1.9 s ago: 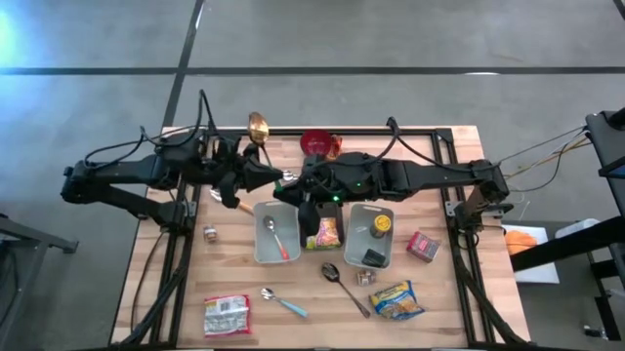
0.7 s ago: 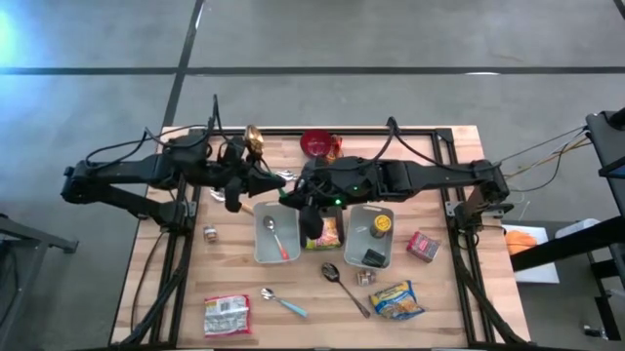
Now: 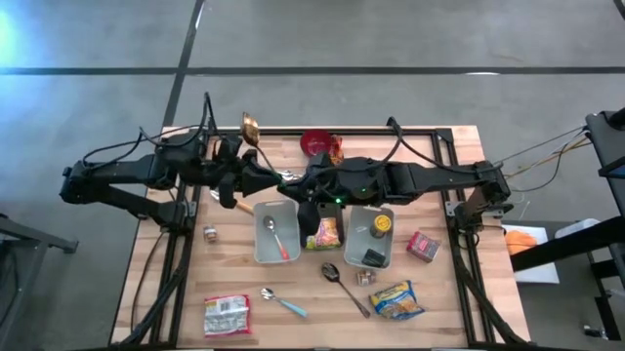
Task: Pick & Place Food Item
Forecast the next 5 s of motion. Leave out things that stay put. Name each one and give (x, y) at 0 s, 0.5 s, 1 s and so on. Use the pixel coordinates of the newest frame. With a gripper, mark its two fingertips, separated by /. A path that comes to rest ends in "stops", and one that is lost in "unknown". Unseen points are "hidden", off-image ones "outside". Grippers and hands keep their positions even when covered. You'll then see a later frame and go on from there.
gold spoon with green handle: (261, 148) (267, 147) (272, 150) (271, 158) (267, 167) (267, 172) (267, 177) (267, 181) (266, 210) (270, 224) (271, 229)
robot's left gripper: (283, 178)/(281, 182) (263, 177)/(262, 185) (252, 170)/(255, 185) (269, 174)/(271, 186) (274, 174)/(275, 185) (274, 177)/(275, 180) (273, 178)/(273, 179) (272, 179)/(272, 179) (266, 204)/(266, 204) (271, 222)/(271, 222) (275, 231)/(275, 231)
robot's right gripper: (278, 189)/(278, 189) (284, 187)/(284, 187) (290, 189)/(290, 188) (288, 198)/(288, 198) (284, 207)/(284, 207) (283, 212)/(283, 212) (283, 213)/(283, 212) (273, 213)/(279, 203) (283, 209)/(292, 195) (290, 209)/(298, 195) (309, 196)/(318, 182)

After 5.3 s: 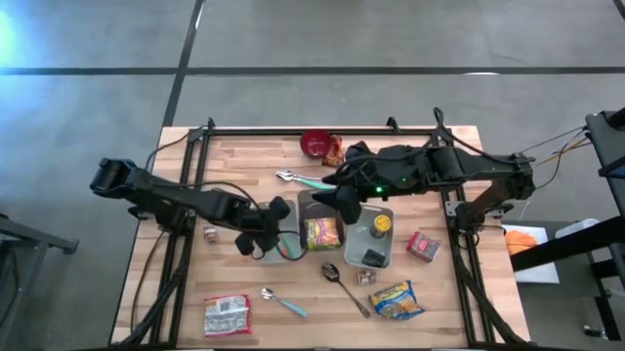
robot's left gripper: (279, 231)/(279, 231) (277, 235)/(277, 235) (278, 235)/(278, 235) (275, 235)/(275, 235) (275, 235)/(275, 235) (277, 232)/(272, 237) (283, 226)/(276, 234) (262, 188)/(262, 199) (238, 188)/(240, 198) (243, 203)/(241, 213) (256, 204)/(255, 214)
robot's right gripper: (313, 197)/(322, 183) (317, 208)/(326, 192) (319, 214)/(328, 197) (321, 216)/(330, 198) (321, 215)/(330, 198) (321, 215)/(330, 198) (321, 216)/(330, 198) (322, 215)/(331, 197) (322, 216)/(331, 198) (324, 224)/(332, 204) (325, 225)/(332, 205)

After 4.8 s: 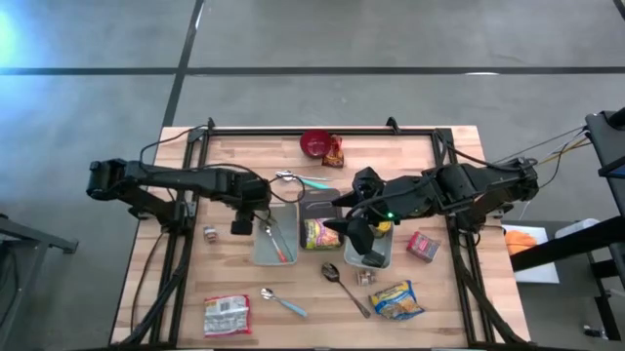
robot's left gripper: (254, 204)/(253, 214) (252, 205)/(252, 214) (252, 205)/(250, 215) (252, 208)/(251, 211) (248, 206)/(248, 206) (241, 203)/(241, 203) (233, 195)/(236, 205) (235, 196)/(239, 206) (231, 202)/(235, 208) (232, 200)/(238, 212) (237, 200)/(245, 214)

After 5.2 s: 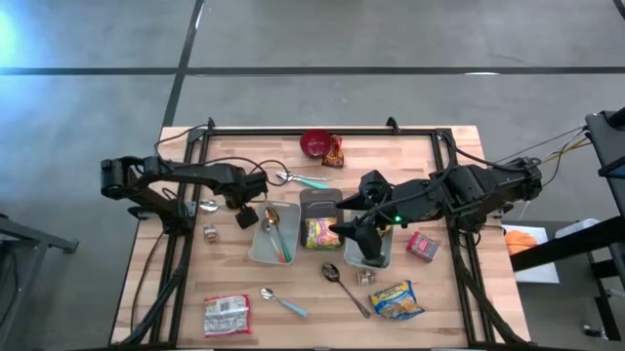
spoon with orange handle: (228, 206) (228, 208) (230, 215) (232, 204) (235, 195) (234, 194) (235, 194) (236, 192) (236, 186) (241, 189) (254, 213)
small spice jar with silver lid: (210, 233) (211, 237) (216, 258) (223, 280) (225, 288) stops
robot's left gripper: (237, 202)/(245, 216) (235, 206)/(242, 216) (240, 205)/(240, 207) (242, 197)/(243, 197) (238, 192)/(238, 192) (228, 190)/(236, 198) (229, 194)/(234, 202) (232, 197)/(232, 197) (237, 186)/(237, 187) (245, 180)/(245, 180) (264, 212)/(264, 212)
robot's right gripper: (330, 229)/(337, 208) (331, 228)/(337, 207) (333, 234)/(338, 212) (335, 238)/(340, 216) stops

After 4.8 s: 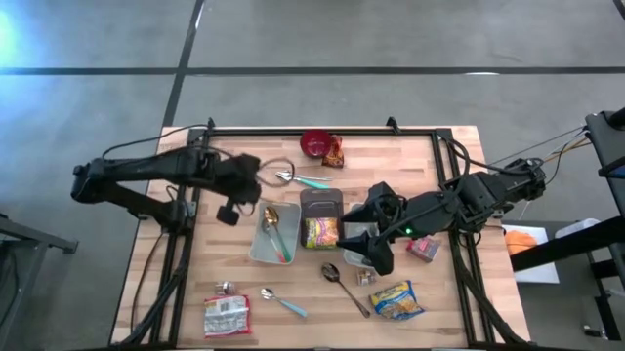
spoon with orange handle: (249, 203) (261, 227) (267, 236) (268, 238) (269, 238) (270, 236) (271, 233) stops
robot's left gripper: (257, 197)/(257, 197) (268, 220)/(268, 220) (277, 225)/(277, 225) (277, 224)/(277, 224) (274, 226)/(274, 226) (273, 227)/(273, 227) (272, 230)/(272, 230) (276, 229)/(276, 229) (280, 226)/(276, 228) (282, 214)/(274, 222) (260, 208)/(259, 221)

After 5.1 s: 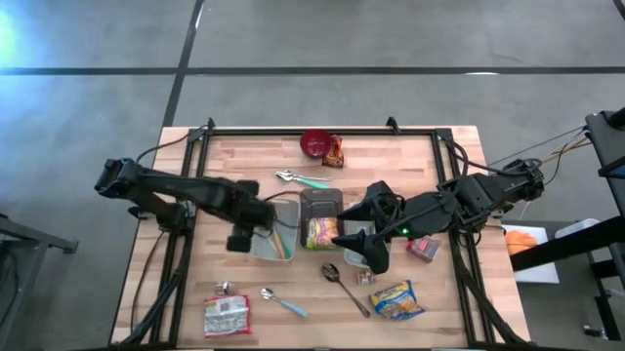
small spice jar with silver lid: (225, 288) (225, 288) (225, 288) (225, 288) (225, 288) hidden hidden hidden (236, 272) (270, 250) (301, 245)
robot's left gripper: (253, 213)/(251, 226) (226, 237)/(225, 250) (220, 269)/(219, 282) (216, 267)/(218, 282) (221, 271)/(221, 293) (223, 270)/(223, 292) (225, 266)/(226, 288) (226, 273)/(225, 285) (238, 273)/(240, 284) (272, 251)/(273, 263) (308, 245)/(308, 258)
robot's right gripper: (332, 240)/(337, 218) (334, 236)/(339, 213) (339, 242)/(345, 220) (344, 253)/(348, 229) (343, 253)/(348, 229) (344, 253)/(348, 229) (345, 255)/(348, 231) (346, 259)/(349, 234) (342, 253)/(346, 228) (316, 252)/(321, 234) (309, 252)/(313, 236)

